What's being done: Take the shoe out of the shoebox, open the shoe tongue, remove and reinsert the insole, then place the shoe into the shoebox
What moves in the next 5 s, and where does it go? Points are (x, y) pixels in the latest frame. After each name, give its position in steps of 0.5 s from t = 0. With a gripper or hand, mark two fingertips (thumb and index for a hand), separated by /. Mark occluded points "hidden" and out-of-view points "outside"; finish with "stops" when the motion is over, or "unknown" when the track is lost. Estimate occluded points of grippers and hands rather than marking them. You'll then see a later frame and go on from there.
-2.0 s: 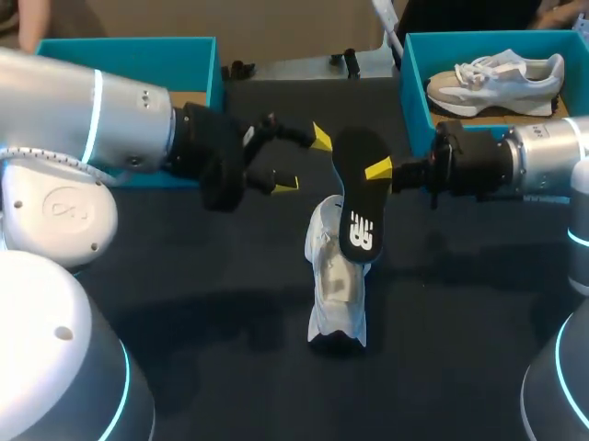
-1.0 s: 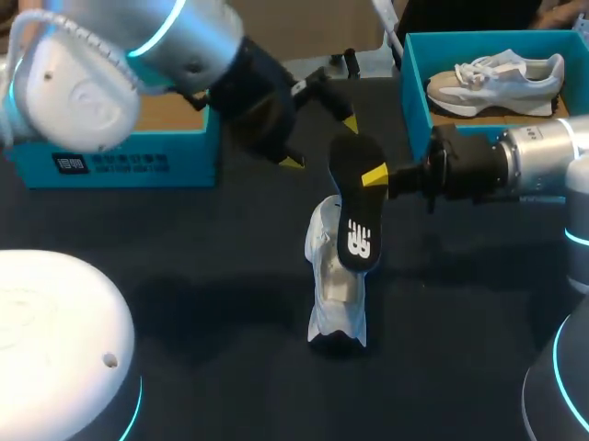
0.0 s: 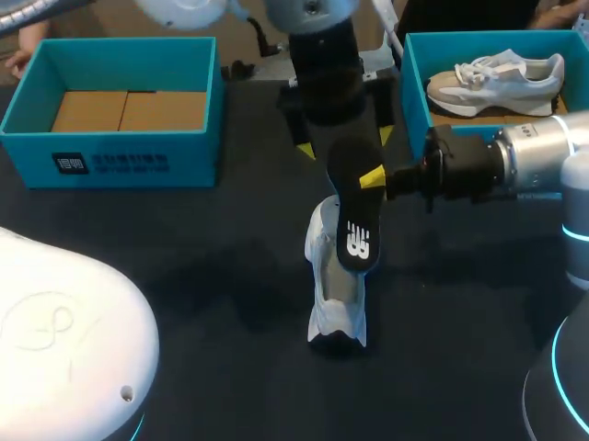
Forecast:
black insole with white logo: (356, 204) (358, 201) (360, 202) (367, 199) (374, 195) (379, 189) (380, 189) (376, 187) (366, 187) stops
robot's left gripper: (378, 140)/(317, 153) (383, 137)/(322, 150) (382, 123)/(323, 144) (357, 119)/(305, 148) (342, 106)/(300, 143) (332, 111)/(306, 153) (327, 120)/(315, 162) (331, 129)/(325, 169) (349, 133)/(346, 169) (364, 144)/(363, 166) (368, 154)/(367, 160)
robot's right gripper: (361, 187)/(361, 188) (363, 185)/(363, 187) (364, 185)/(364, 187) (373, 183)/(373, 185) (380, 178)/(380, 180) (385, 171)/(385, 172) (386, 174)/(386, 176) (381, 169)/(381, 171) (370, 170)/(370, 172) stops

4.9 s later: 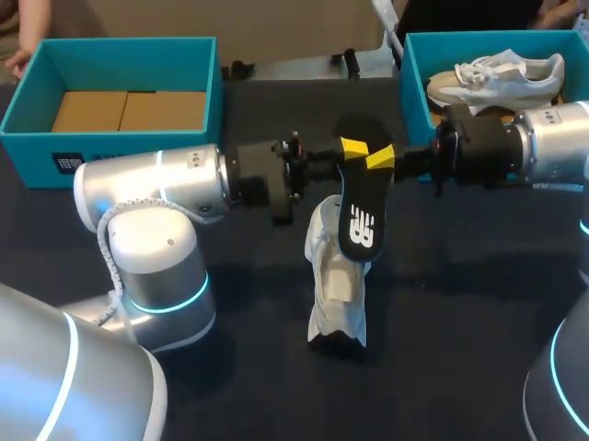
black insole with white logo: (364, 186) (360, 194) (354, 205) (344, 219) (341, 222) (330, 218) (320, 211) (308, 206) (308, 210) (308, 230) (312, 250)
robot's left gripper: (367, 151)/(367, 161) (366, 159)/(366, 162) (359, 172)/(358, 175) (347, 184)/(347, 187) (349, 192)/(349, 195) (338, 189)/(338, 193) (333, 198)/(333, 202) (322, 200)/(323, 204) (323, 203)/(323, 207) (323, 227)/(323, 231) (324, 253)/(324, 257)
robot's right gripper: (367, 167)/(367, 169) (371, 162)/(372, 181) (407, 163)/(410, 204) (428, 170)/(435, 212) (431, 171)/(441, 207) (446, 181)/(454, 192) (450, 196)/(453, 180) (447, 221)/(449, 182) (447, 227)/(449, 184) (434, 256)/(430, 206) (417, 278)/(411, 229)

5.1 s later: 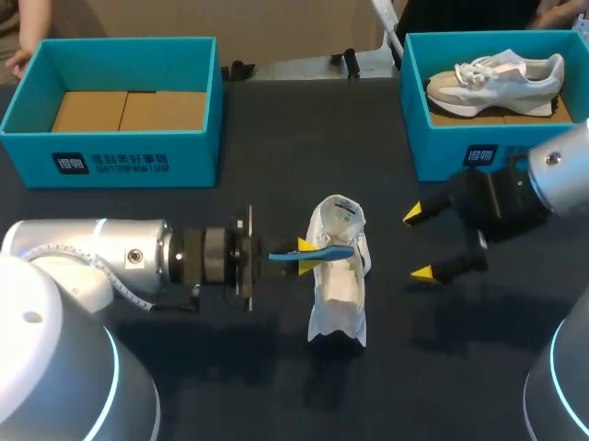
black insole with white logo: (313, 254) (321, 266) (327, 271) (327, 272) (327, 272) (328, 273) (331, 275) (334, 278) (338, 281) stops
robot's left gripper: (325, 255)/(325, 259) (331, 267)/(331, 270) (336, 270)/(336, 273) (335, 269)/(335, 273) (330, 270)/(331, 274) (333, 274)/(333, 278) (340, 278)/(340, 281) stops
robot's right gripper: (416, 276)/(409, 227) (413, 276)/(404, 226) (397, 295)/(388, 245) (390, 299)/(383, 249) stops

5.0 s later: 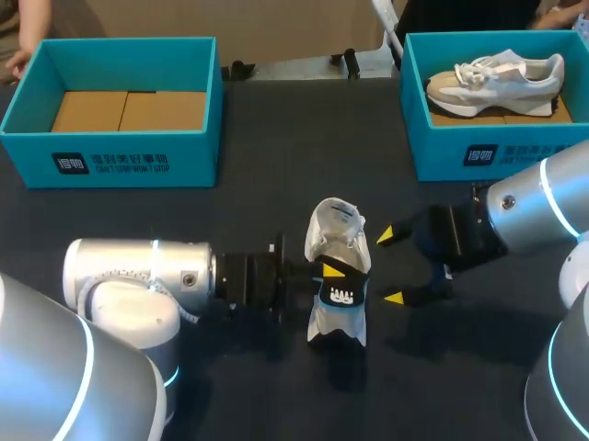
black insole with white logo: (341, 278) (342, 277) (343, 284) (342, 294) (342, 281) (343, 274) (344, 274) (344, 273) stops
hand on the left: (6, 66)/(14, 75) (7, 73)/(19, 77) (9, 69)/(17, 77) (4, 75)/(17, 78) (7, 71)/(17, 77) (8, 70)/(17, 78) (7, 70)/(17, 78) outside outside outside (26, 69)/(16, 79)
robot's left gripper: (342, 277)/(342, 281) (343, 274)/(343, 278) (347, 259)/(345, 283) (342, 267)/(340, 292) (334, 284)/(334, 286) (334, 276)/(334, 278) (341, 271)/(339, 284) (339, 270)/(336, 294) (340, 279)/(340, 282) (343, 280)/(343, 283) (344, 271)/(340, 291)

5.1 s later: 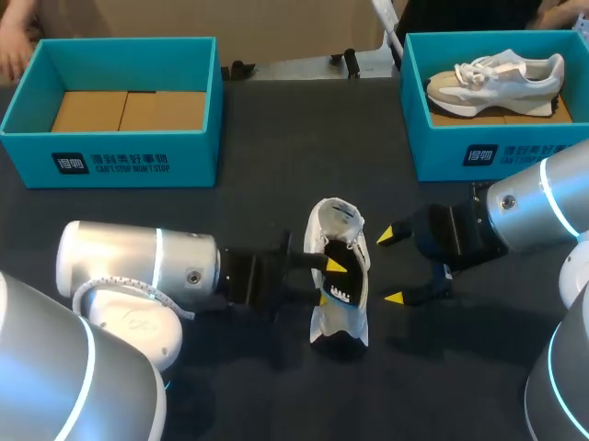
hand on the left: (26, 69)/(16, 79) (10, 50)/(25, 61) (15, 61)/(23, 70) (13, 79)/(21, 84) stops
robot's left gripper: (344, 272)/(340, 292) (341, 283)/(341, 286) (340, 281)/(339, 283) (345, 277)/(342, 294) (335, 292)/(334, 294) (334, 282)/(334, 285) (339, 272)/(335, 294) (331, 292)/(331, 294) (332, 282)/(331, 284) (338, 274)/(334, 295) (335, 291)/(334, 293)

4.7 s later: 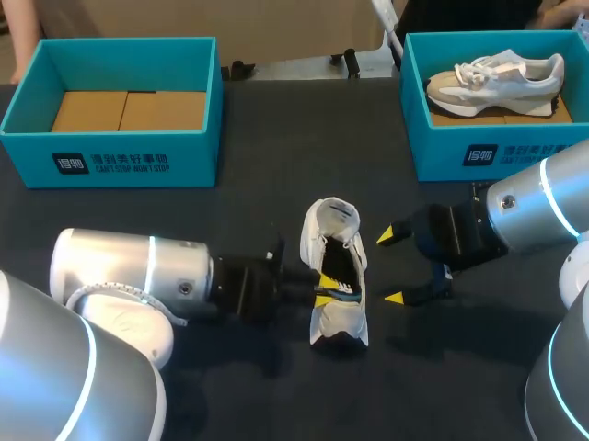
robot's left gripper: (337, 286)/(335, 296) (338, 286)/(336, 292) (336, 254)/(327, 297) (327, 242)/(311, 292) (322, 227)/(294, 275) (323, 224)/(290, 268) (321, 230)/(280, 266) (330, 203)/(292, 225) (327, 216)/(325, 217) (339, 238)/(338, 238) (341, 256)/(340, 256)
robot's right gripper: (389, 298)/(383, 248) (389, 298)/(383, 248) (389, 298)/(383, 248) (389, 298)/(383, 248) (400, 293)/(396, 243) (436, 260)/(436, 213) (474, 240)/(459, 193) (487, 232)/(471, 185) stops

